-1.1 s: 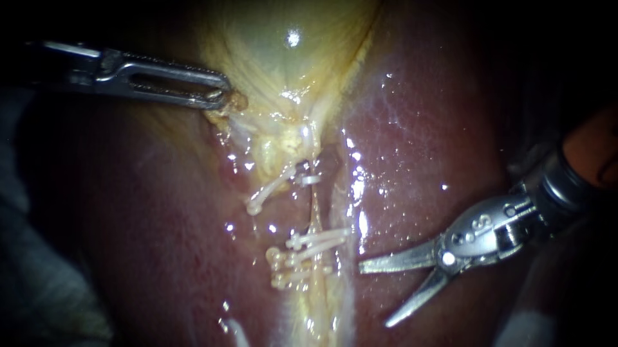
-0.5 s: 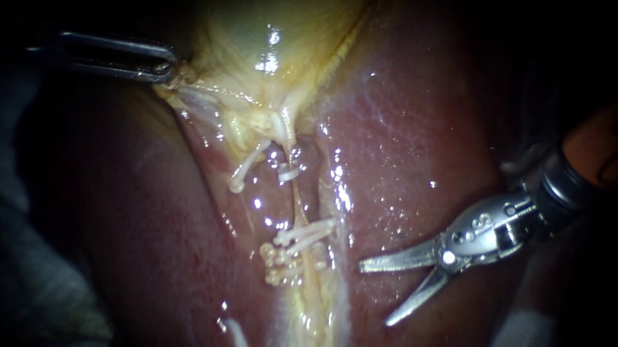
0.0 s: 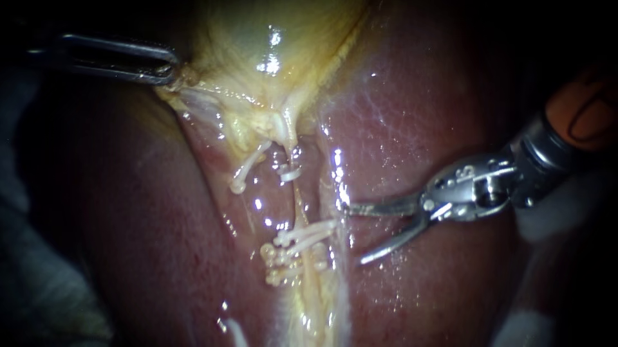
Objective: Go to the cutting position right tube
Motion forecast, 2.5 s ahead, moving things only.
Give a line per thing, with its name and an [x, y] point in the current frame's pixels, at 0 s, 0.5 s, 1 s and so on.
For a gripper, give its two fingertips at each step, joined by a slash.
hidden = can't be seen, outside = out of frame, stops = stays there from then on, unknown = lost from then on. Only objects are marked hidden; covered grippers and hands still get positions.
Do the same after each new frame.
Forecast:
right gripper: [342, 208]/[361, 261] [315, 204]/[330, 252] [287, 200]/[299, 243] [263, 198]/[272, 236] [250, 202]/[263, 242] [237, 207]/[253, 248]

